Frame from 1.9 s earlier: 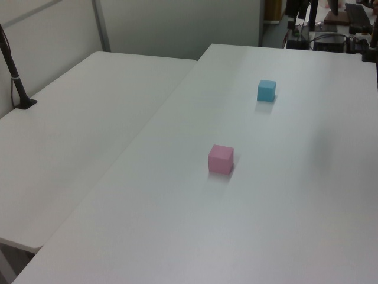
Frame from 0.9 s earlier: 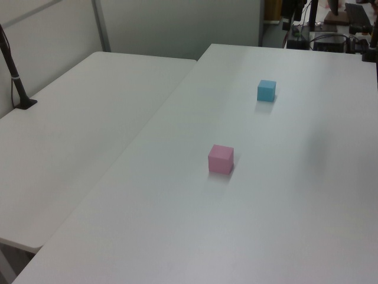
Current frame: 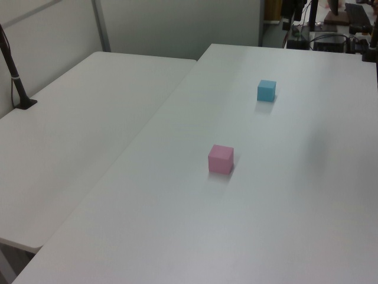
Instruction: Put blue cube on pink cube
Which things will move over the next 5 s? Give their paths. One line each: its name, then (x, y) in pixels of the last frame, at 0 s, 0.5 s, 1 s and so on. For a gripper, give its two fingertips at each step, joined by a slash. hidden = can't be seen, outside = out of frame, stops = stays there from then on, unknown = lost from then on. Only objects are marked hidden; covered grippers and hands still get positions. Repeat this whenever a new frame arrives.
gripper: (297, 22)/(286, 31) (297, 22)/(286, 31) (295, 21)/(288, 31) (295, 22)/(288, 31) (295, 22)/(288, 31) (296, 21)/(290, 30) (297, 12)/(291, 22) (286, 23)/(279, 33) (278, 50)/(270, 60) (274, 70)/(266, 81) (273, 78)/(267, 90)

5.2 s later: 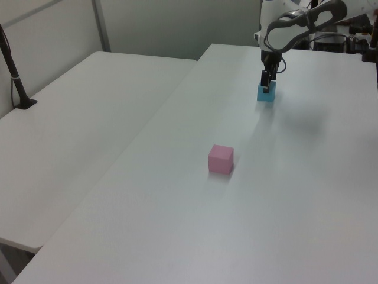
blue cube: (266, 91) (267, 89) (266, 77) (268, 62) (266, 61) (254, 78) (240, 99) (225, 111) (222, 128) (220, 138) (220, 144)
gripper: (273, 81)/(267, 93) (273, 84)/(268, 92) (272, 72)/(267, 80) (274, 54)/(269, 61) (272, 55)/(267, 63) (264, 75)/(258, 82) (248, 95)/(239, 103) (234, 105)/(225, 113) (231, 121)/(223, 131) (230, 130)/(222, 141) (227, 136)/(220, 147)

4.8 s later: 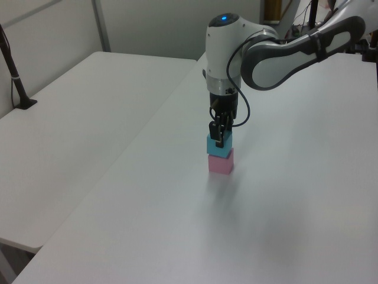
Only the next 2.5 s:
gripper: (228, 136)/(220, 147) (228, 131)/(218, 147) (229, 128)/(218, 146) (245, 80)/(229, 94) (275, 36)/(260, 49) (291, 24)/(280, 37)

